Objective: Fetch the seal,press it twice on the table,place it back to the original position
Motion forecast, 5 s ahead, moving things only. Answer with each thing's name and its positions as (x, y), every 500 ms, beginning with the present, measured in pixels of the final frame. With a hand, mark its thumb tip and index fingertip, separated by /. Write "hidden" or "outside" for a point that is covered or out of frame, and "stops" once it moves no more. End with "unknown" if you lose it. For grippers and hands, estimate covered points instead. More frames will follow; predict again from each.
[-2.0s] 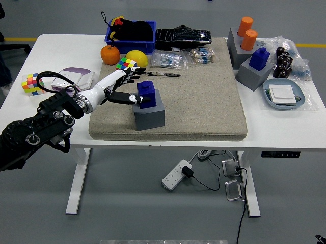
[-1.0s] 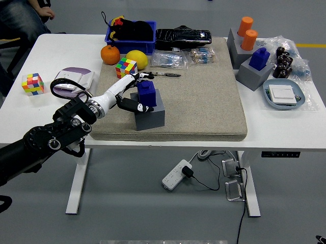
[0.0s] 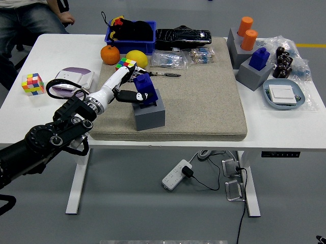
blue square seal: (146, 89) (127, 73) (101, 91) (106, 107) (106, 108) (107, 103) (115, 82) (140, 81) (146, 89) (148, 94) (148, 95)
left robot hand: (152, 95)/(147, 73) (132, 80)/(130, 59) (106, 98)/(104, 78) (112, 113)/(108, 94) (112, 114)/(109, 95) (112, 110)/(110, 90) (120, 89)/(119, 69) (145, 89)/(145, 67) (151, 97)/(153, 77) (153, 102)/(154, 81) (154, 103)/(155, 82)

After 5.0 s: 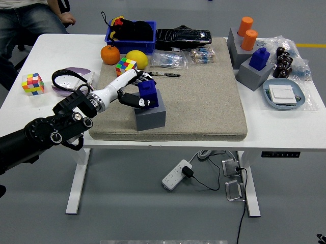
left robot hand: (154, 103)/(155, 82) (152, 101)/(156, 80) (151, 103)/(154, 83) (154, 105)/(156, 85) (153, 102)/(157, 72) (153, 102)/(157, 71) (154, 103)/(157, 77) (155, 101)/(157, 81) (154, 102)/(157, 70) (160, 96)/(155, 65) (139, 65)/(128, 44)

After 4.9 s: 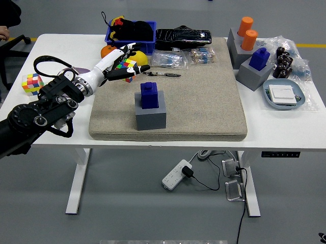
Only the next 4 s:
left robot hand: (149, 67)/(140, 46) (97, 57)/(80, 35) (73, 68)/(54, 48) (58, 75)/(38, 57) (59, 77)/(39, 58) (59, 76)/(40, 58) (60, 75)/(40, 59) (55, 69)/(34, 53) (59, 73)/(38, 57)

